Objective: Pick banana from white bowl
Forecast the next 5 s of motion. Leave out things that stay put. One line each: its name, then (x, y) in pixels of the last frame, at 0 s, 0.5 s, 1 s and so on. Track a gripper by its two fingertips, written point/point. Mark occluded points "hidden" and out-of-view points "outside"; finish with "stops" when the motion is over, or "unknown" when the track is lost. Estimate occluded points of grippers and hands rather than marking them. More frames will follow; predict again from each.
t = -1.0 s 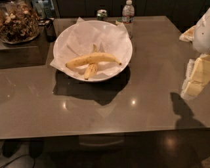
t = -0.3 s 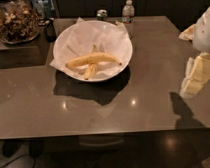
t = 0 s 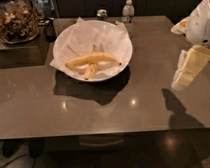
robot gripper: (177, 87)/(172, 30) (157, 75)/(153, 23) (146, 68)/(142, 19) (136, 67)/(135, 21) (123, 66)/(119, 26) (120, 63)/(120, 32) (118, 63)/(119, 35) (110, 64)/(110, 40) (101, 65)/(101, 45) (100, 67)/(101, 47) (99, 68)/(100, 50)

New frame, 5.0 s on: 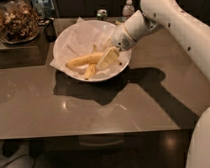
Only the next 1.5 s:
long yellow banana: (93, 59) (92, 59) (93, 59) (98, 52)
robot gripper: (99, 68)/(100, 50) (100, 65)/(101, 54) (101, 65)/(102, 55) (106, 58)/(108, 46)

